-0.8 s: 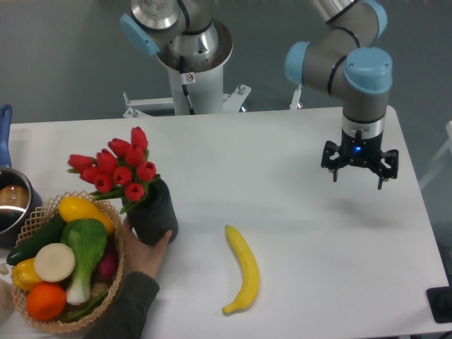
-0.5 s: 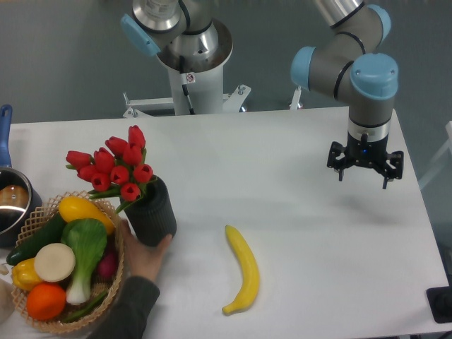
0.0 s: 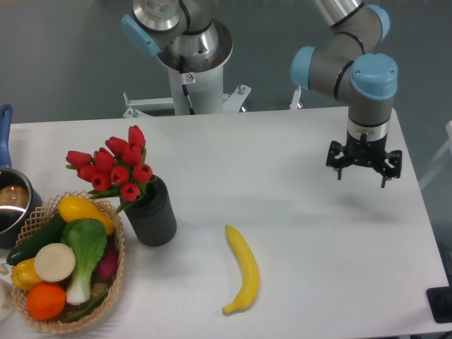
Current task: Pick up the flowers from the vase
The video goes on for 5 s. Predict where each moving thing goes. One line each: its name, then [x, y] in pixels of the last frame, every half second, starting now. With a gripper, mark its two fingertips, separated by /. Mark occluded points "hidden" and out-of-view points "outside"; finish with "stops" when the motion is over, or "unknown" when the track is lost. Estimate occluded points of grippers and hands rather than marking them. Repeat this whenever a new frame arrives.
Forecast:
red tulip bouquet: [119, 174] [119, 174] [119, 174] [119, 174] [119, 174] [110, 178] [109, 178] [121, 170] [133, 157] [144, 141] [174, 121]
dark cylindrical vase: [150, 212] [150, 212] [150, 212] [150, 212] [150, 212] [145, 213] [144, 209] [146, 204] stops
gripper: [382, 181]/[342, 175] [339, 205]/[300, 193] [256, 189]/[220, 172] [190, 179]/[158, 158] [160, 182]/[131, 157] [132, 196]/[105, 165] [120, 183]/[120, 183] [131, 175]/[131, 175] [138, 164]/[138, 164] [142, 149]/[142, 149] [168, 133]/[168, 133]

